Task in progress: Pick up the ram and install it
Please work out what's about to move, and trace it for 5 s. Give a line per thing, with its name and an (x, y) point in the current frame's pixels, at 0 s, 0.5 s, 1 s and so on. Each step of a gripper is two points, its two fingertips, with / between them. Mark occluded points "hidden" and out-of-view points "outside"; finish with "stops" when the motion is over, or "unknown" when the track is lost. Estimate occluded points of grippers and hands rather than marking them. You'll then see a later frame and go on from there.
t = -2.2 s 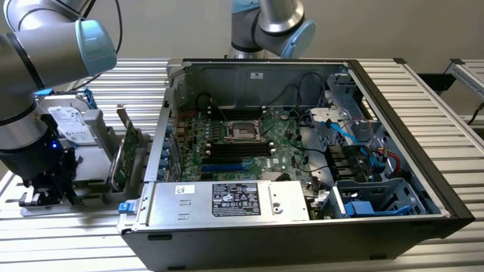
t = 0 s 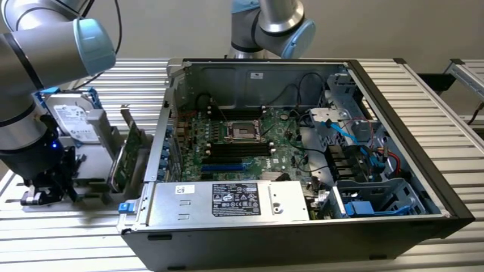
green RAM stick: (67, 199) (67, 198) (67, 198) (67, 198) (66, 197) (65, 196) (63, 194) (61, 192) (58, 190) (55, 186) (51, 181)
gripper: (72, 198)/(71, 200) (72, 197)/(71, 199) (72, 197)/(71, 199) (72, 197)/(71, 199) (72, 196)/(71, 198) (71, 195)/(70, 197) (70, 193)/(69, 195) (68, 191)/(67, 193) (67, 189)/(66, 191) (65, 187)/(64, 189) (61, 182)/(60, 184)

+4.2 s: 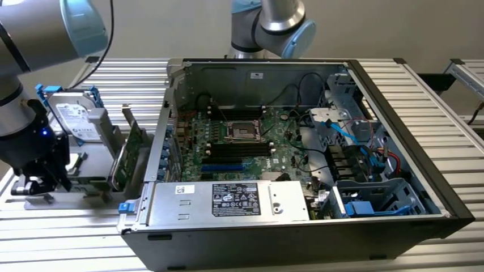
green RAM stick: (57, 189) (54, 184) (50, 179) (46, 174) (45, 166) (47, 157) (49, 151) (53, 145) (57, 140) (64, 135) (71, 131)
gripper: (66, 188)/(65, 190) (64, 185)/(63, 187) (59, 180)/(58, 182) (54, 173)/(53, 175) (52, 166)/(51, 168) (51, 158)/(50, 160) (53, 151)/(52, 153) (58, 145)/(56, 147) (64, 141)/(62, 143) (70, 136)/(69, 138) (77, 131)/(76, 134)

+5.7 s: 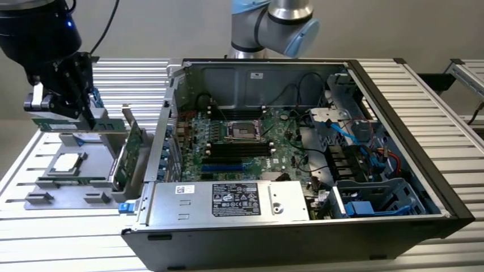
green RAM stick: (79, 125) (86, 122) (93, 119) (101, 117) (110, 115) (117, 114) (124, 112) (133, 111) (141, 110) (149, 108) (158, 106)
gripper: (87, 125)/(86, 128) (94, 122)/(93, 124) (101, 119)/(100, 121) (109, 117)/(108, 119) (117, 115)/(116, 117) (124, 114)/(124, 116) (132, 112)/(131, 114) (140, 111)/(140, 113) (148, 109)/(148, 111) (157, 108)/(156, 110) (165, 107)/(164, 109)

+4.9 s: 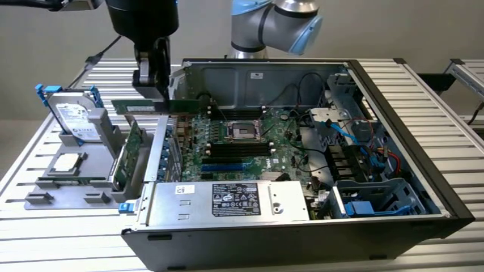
green RAM stick: (157, 107) (165, 105) (172, 104) (179, 103) (191, 100) (202, 98) (213, 96) (217, 94) (224, 95) (229, 98) (234, 100)
gripper: (163, 107)/(163, 109) (171, 106)/(171, 108) (179, 104)/(179, 106) (187, 103)/(187, 105) (206, 100)/(206, 102) (214, 98)/(214, 99) (218, 95)/(218, 97) (223, 93)/(223, 95) (228, 94)/(228, 96) (233, 97)/(234, 99) (238, 100)/(239, 102)

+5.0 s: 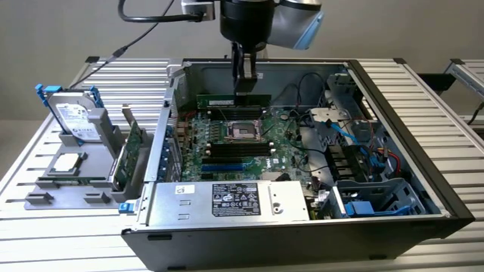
green RAM stick: (234, 100) (237, 104) (240, 108) (242, 112) (243, 115) (244, 117) stops
gripper: (238, 100)/(239, 102) (242, 104)/(242, 105) (244, 108)/(245, 109) (246, 111)/(246, 113) (247, 115)/(247, 116) (248, 117)/(248, 118) stops

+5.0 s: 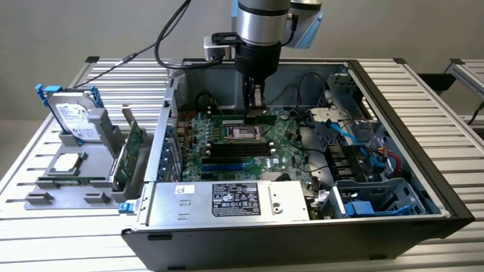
green RAM stick: (244, 120) (244, 120) (242, 122) (239, 125) (239, 128) (240, 131) (241, 134) (241, 137) stops
gripper: (248, 120)/(248, 122) (248, 120)/(248, 122) (246, 122)/(246, 123) (243, 125)/(243, 126) (243, 128)/(243, 129) (244, 131)/(244, 132) (245, 133)/(245, 135) (245, 136)/(245, 138) stops

